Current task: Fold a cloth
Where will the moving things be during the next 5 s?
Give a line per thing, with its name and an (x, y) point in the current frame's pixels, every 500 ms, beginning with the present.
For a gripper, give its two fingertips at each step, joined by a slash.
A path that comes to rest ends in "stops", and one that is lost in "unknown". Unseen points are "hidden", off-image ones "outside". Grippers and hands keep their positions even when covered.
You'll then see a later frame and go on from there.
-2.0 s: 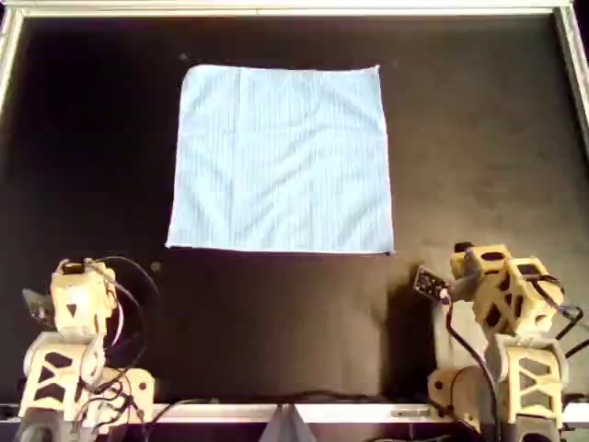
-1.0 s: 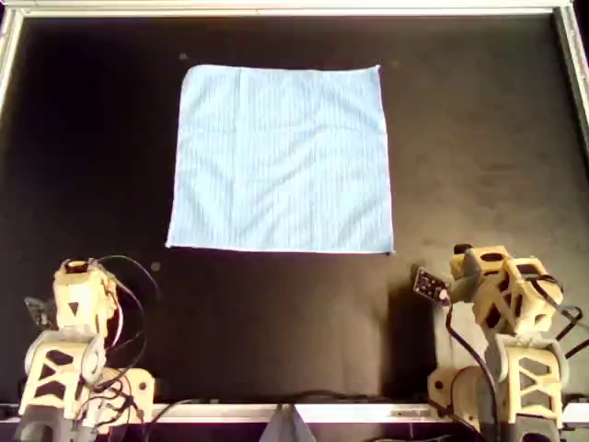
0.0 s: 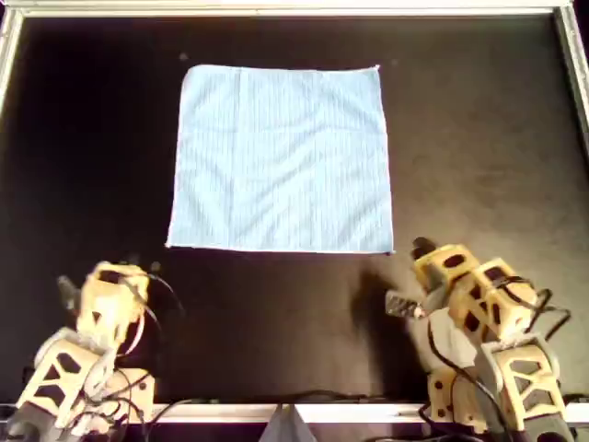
light blue cloth: (282, 160) (282, 160) (282, 160) (282, 160) (282, 160) (282, 160) (282, 161) (283, 164) (282, 183) (279, 165) (280, 146)
left gripper: (129, 257)/(136, 258) (138, 255)/(144, 254) (147, 254)/(161, 257) (164, 241)/(181, 246) (169, 235)/(186, 240) (174, 231)/(188, 236) (180, 230)/(187, 233) (181, 234)/(185, 236) (179, 252)/(183, 254) (177, 203)/(180, 204) (181, 141)/(185, 142)
right gripper: (413, 252)/(418, 239) (402, 283)/(402, 268) (388, 278)/(387, 262) (379, 257)/(379, 240) (376, 251)/(375, 235) (375, 246)/(373, 233) (375, 245)/(375, 239) (376, 250)/(377, 246) (383, 266)/(384, 262) (373, 218)/(374, 214) (366, 141)/(367, 137)

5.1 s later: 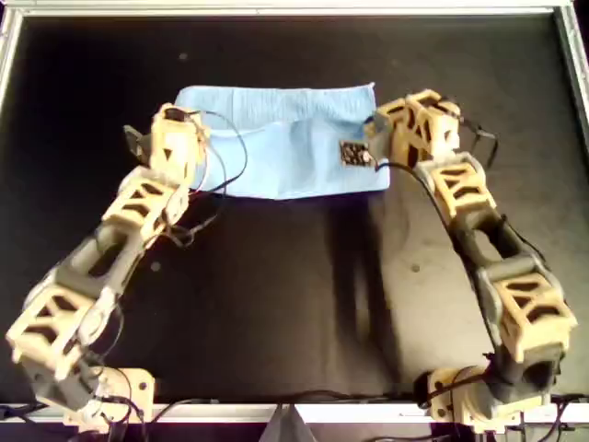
left gripper: (182, 129)/(186, 130) (185, 108)/(189, 108) (182, 96)/(186, 97) (180, 97)/(188, 99) (167, 104)/(181, 106) (131, 120)/(145, 121) (97, 153)/(109, 150) (93, 188)/(105, 184) (109, 208)/(119, 205) (124, 228)/(133, 225) (146, 208)/(163, 209)
right gripper: (364, 126)/(365, 122) (363, 106)/(365, 102) (364, 97)/(366, 92) (364, 95)/(367, 86) (366, 91)/(370, 77) (384, 97)/(389, 81) (424, 142)/(431, 127) (450, 189)/(457, 176) (448, 210)/(455, 197) (446, 230)/(453, 218) (420, 247)/(423, 233)

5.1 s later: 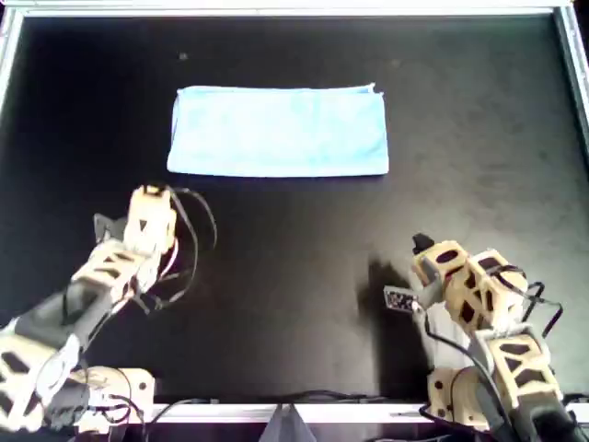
light blue cloth: (278, 132) (278, 132) (278, 132) (278, 132) (278, 132) (278, 132) (280, 137) (282, 144) (283, 151) (287, 175) (289, 193)
left gripper: (151, 202)/(169, 204) (163, 182)/(182, 186) (167, 172)/(185, 176) (173, 164)/(190, 168) (175, 161)/(192, 166) (183, 160)/(190, 162) (184, 162)/(189, 164) (185, 165)/(189, 166) (185, 168)/(189, 169) (180, 194)/(184, 196) (180, 213)/(184, 215)
right gripper: (413, 250)/(416, 236) (401, 232)/(401, 215) (387, 180)/(387, 164) (383, 177)/(384, 160) (372, 167)/(373, 152) (370, 165)/(371, 154) (373, 165)/(374, 157) (378, 166)/(379, 159) (382, 167)/(383, 162) (387, 202)/(388, 197) (390, 229)/(391, 224)

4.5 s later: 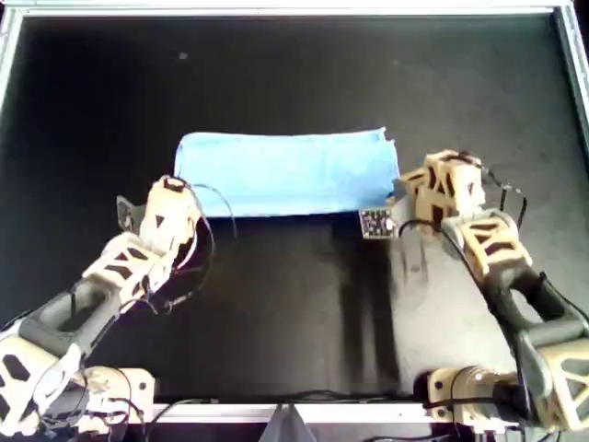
light blue cloth: (287, 175) (289, 193) (293, 206) (291, 211) stops
left gripper: (180, 194)/(184, 196) (180, 213)/(184, 215) (186, 227)/(190, 229) (186, 238)/(189, 240) (177, 244)/(185, 246) (163, 243)/(175, 244) (134, 222)/(146, 220) (113, 220)/(125, 215) stops
right gripper: (387, 202)/(388, 197) (390, 229)/(391, 224) (393, 245)/(394, 240) (394, 246)/(395, 242) (399, 252)/(401, 242) (406, 257)/(409, 241) (410, 251)/(414, 236) (413, 247)/(417, 233) (405, 260)/(407, 245) (397, 260)/(398, 245) (393, 250)/(393, 241)

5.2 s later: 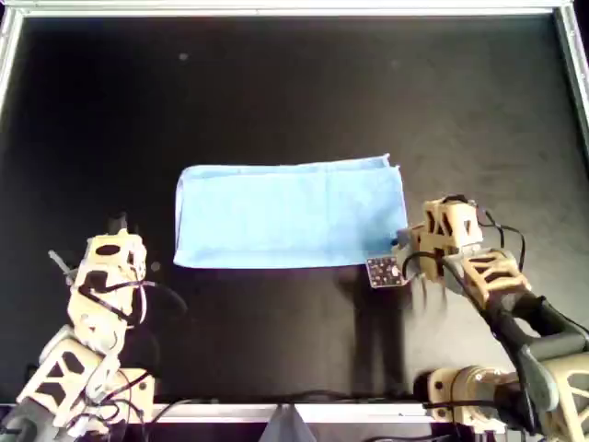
light blue cloth: (292, 215) (292, 215) (268, 213) (244, 211) (234, 210) stops
right gripper: (393, 249)/(393, 242) (394, 242)/(395, 238) (311, 228)/(312, 223) (229, 215)/(230, 209) (221, 191)/(222, 183) (262, 160)/(264, 150) (323, 120)/(327, 107) (479, 95)/(483, 79) (479, 153)/(482, 138) (468, 184)/(471, 173) (456, 211)/(459, 203)

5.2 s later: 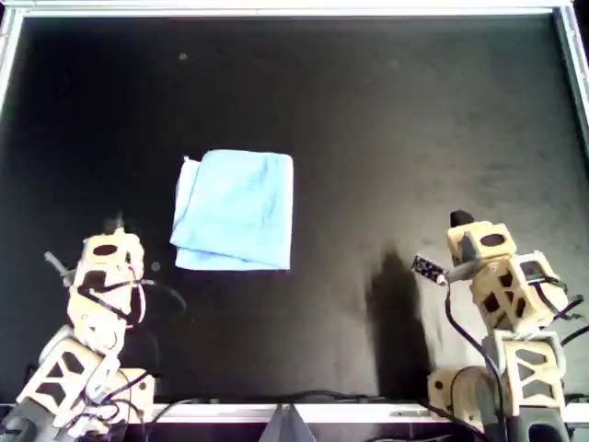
left gripper: (109, 219)/(121, 214) (82, 225)/(93, 218) (84, 228)/(94, 223) (104, 240)/(114, 234) (125, 251)/(133, 245) (117, 265)/(124, 262) (107, 272)/(115, 272) stops
right gripper: (451, 219)/(454, 212) (452, 220)/(455, 213) (457, 214)/(461, 206) (451, 230)/(454, 223) (444, 246)/(447, 240) (442, 250)/(444, 243) (442, 259)/(445, 253) (444, 265)/(446, 260) stops

